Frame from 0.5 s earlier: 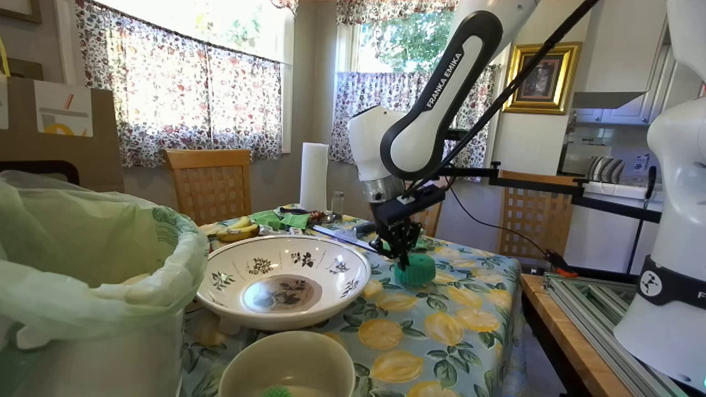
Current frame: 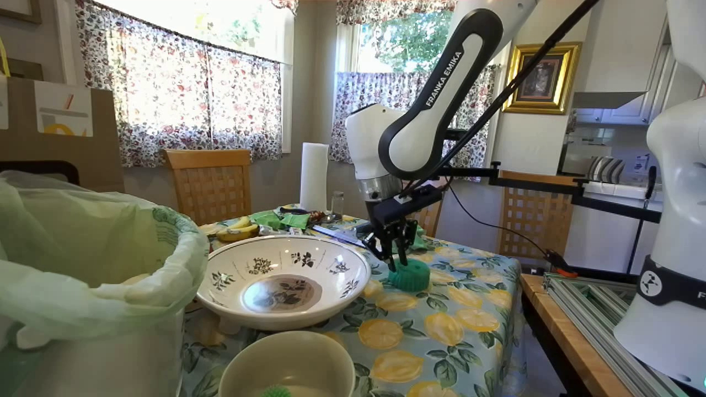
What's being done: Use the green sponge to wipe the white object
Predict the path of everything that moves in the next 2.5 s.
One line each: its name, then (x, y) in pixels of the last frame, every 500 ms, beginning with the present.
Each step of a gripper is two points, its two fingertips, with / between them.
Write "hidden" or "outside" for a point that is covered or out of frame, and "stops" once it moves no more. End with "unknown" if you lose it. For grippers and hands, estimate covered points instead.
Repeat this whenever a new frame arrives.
gripper: (403, 263)/(393, 269) (419, 247)/(393, 263) (437, 214)/(409, 231) (446, 198)/(423, 214) (441, 197)/(417, 214) (441, 197)/(417, 214)

